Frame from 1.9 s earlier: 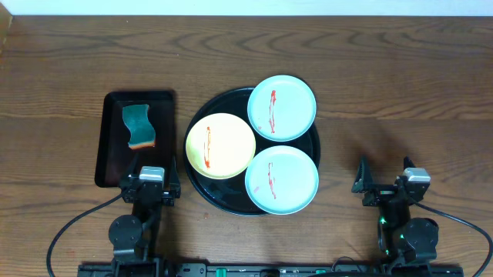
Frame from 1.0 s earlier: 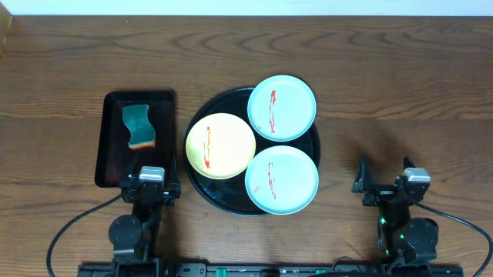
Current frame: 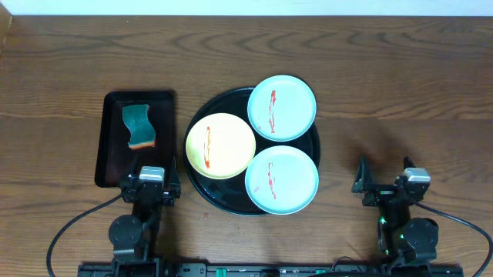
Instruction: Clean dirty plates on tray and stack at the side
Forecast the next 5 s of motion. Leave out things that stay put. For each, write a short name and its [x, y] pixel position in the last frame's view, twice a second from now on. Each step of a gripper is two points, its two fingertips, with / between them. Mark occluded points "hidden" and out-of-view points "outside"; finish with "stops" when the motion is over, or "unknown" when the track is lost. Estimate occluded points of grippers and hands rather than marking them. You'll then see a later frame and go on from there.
robot's left gripper: [140, 155]/[173, 158] [140, 155]/[173, 158] [144, 153]/[176, 156] [142, 128]/[176, 133] [135, 126]/[170, 126] [135, 125]/[170, 123] [113, 132]/[146, 124] [109, 132]/[142, 124] [106, 127]/[139, 119] [110, 126]/[141, 120] [122, 113]/[150, 111]
robot's right gripper: [363, 157]/[404, 159] [363, 157]/[404, 159] [359, 156]/[401, 153] [364, 134]/[409, 130] [345, 122]/[386, 114] [310, 98]/[337, 94] [264, 117]/[280, 117] [249, 138]/[259, 137] [251, 138]/[252, 138] stops

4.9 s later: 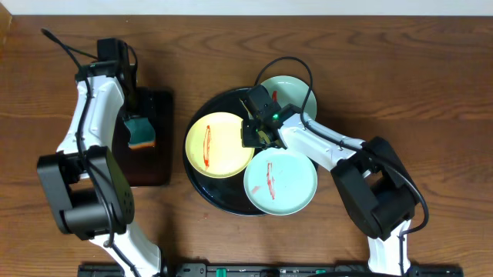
green and yellow sponge: [139, 126] [138, 128] [138, 129] [153, 121] [177, 127] [201, 143] [206, 145] [211, 131] [210, 133] [209, 143] [215, 139]
light blue plate: [280, 181] [280, 181] [280, 181] [280, 181] [280, 181] [280, 181] [280, 181] [269, 184] [272, 182] [281, 179] [280, 181]
robot's left gripper: [120, 113]/[148, 111] [133, 127]/[154, 125] [137, 127]/[139, 127] [138, 109]/[140, 108] [191, 135]/[193, 135] [202, 138]/[203, 138] [205, 145]/[207, 145] [207, 125]/[208, 125] [200, 129]/[202, 129] [208, 147]/[209, 147] [215, 135]/[217, 135]

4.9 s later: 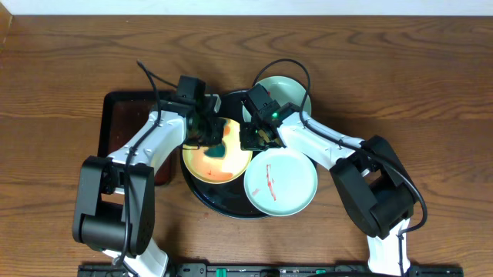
green and yellow sponge: [216, 139] [210, 140] [205, 140] [200, 141] [202, 147] [204, 153] [209, 156] [219, 147] [209, 151] [217, 153] [190, 142]
robot's left gripper: [217, 138]/[218, 138] [201, 150]/[203, 150] [220, 140]/[222, 140] [197, 145]/[199, 145] [224, 154]/[226, 154] [206, 137]/[208, 137] [213, 161]/[215, 161] [216, 140]/[218, 140] [205, 161]/[206, 161] [225, 148]/[226, 148] [185, 139]/[187, 139]

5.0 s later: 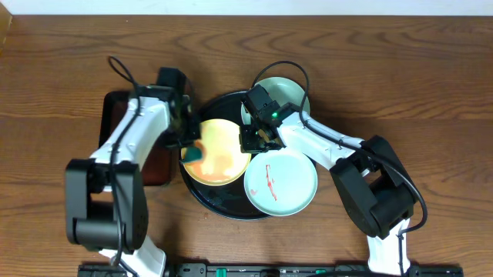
green and yellow sponge: [190, 142] [183, 138] [176, 135] stops
yellow plate: [216, 152] [223, 146] [231, 140] [234, 128] [237, 118] [240, 121] [237, 124] [279, 120] [347, 118] [362, 138] [366, 142]
robot's left gripper: [187, 141]/[189, 141] [167, 122]/[169, 121] [170, 130]/[172, 129] [173, 132]/[175, 132] stops
robot's right gripper: [249, 147]/[249, 147] [251, 147]/[251, 147] [261, 130]/[261, 130] [262, 125]/[262, 125] [261, 121]/[261, 121] [262, 119]/[262, 119] [258, 131]/[258, 131] [321, 102]/[321, 102] [400, 124]/[400, 124] [394, 148]/[394, 148] [383, 149]/[400, 159]

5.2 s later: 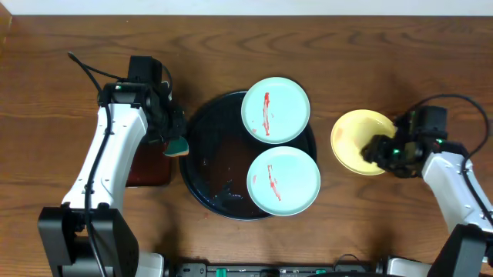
green and yellow sponge: [176, 135] [176, 135] [176, 135] [176, 135] [178, 136] [184, 141] [191, 146] [208, 156] [220, 166] [230, 172] [234, 171]
light blue plate: [283, 181] [283, 181] [283, 181] [275, 177] [245, 166] [240, 168] [235, 169] stops
robot's left gripper: [173, 132]/[175, 132] [173, 133]/[175, 132] [173, 133]/[175, 132] [174, 133]/[176, 132] [174, 133]/[176, 132] [182, 140]/[184, 139] [184, 143]/[186, 142] [206, 154]/[208, 154] [216, 166]/[218, 166] [233, 172]/[235, 172] [234, 169]/[236, 168]
robot's right gripper: [359, 153]/[377, 162] [317, 169]/[336, 171] [312, 173]/[324, 174] [310, 176]/[310, 176] [276, 162]/[276, 162] [262, 169]/[269, 170] [264, 166]/[266, 166] stops

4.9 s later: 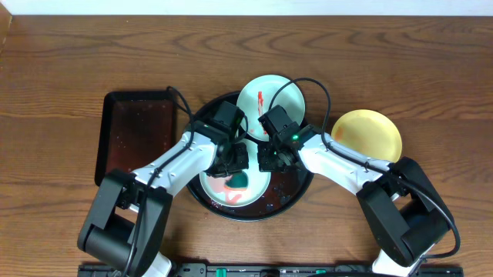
green and yellow sponge: [236, 171] [225, 172] [240, 169] [235, 174] [235, 172] [226, 169] [232, 171] [230, 170] [213, 167] stops
robot's left gripper: [237, 169]/[239, 168] [222, 171]/[224, 170] [240, 167]/[242, 167] [217, 166]/[219, 165] [242, 173]/[244, 173] [214, 162]/[216, 162] [233, 180]/[235, 180] [231, 157]/[232, 157] [217, 171]/[219, 171] [239, 162]/[240, 162] [207, 163]/[209, 163]

